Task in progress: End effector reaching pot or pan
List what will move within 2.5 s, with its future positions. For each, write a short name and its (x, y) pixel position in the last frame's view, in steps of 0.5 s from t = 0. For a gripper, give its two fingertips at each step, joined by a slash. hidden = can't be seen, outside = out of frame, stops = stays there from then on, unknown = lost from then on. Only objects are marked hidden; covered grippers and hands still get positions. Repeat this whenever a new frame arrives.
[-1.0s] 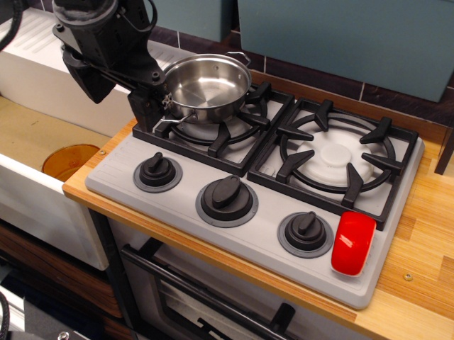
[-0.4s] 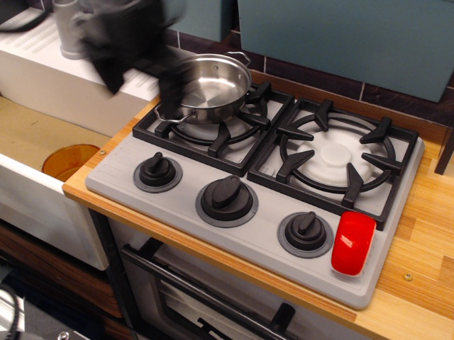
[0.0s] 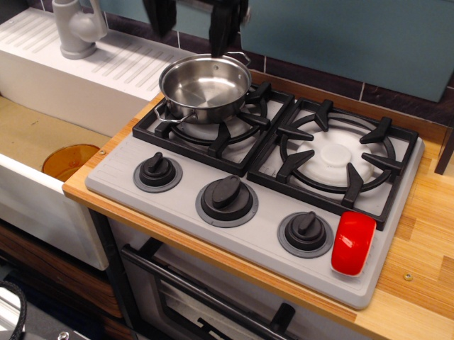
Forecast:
black robot gripper: (161, 36)/(216, 57) (198, 20)/(251, 39) (211, 31)/(258, 51) (214, 49)/(259, 68) (216, 66)/(259, 84) (223, 87)/(262, 106)

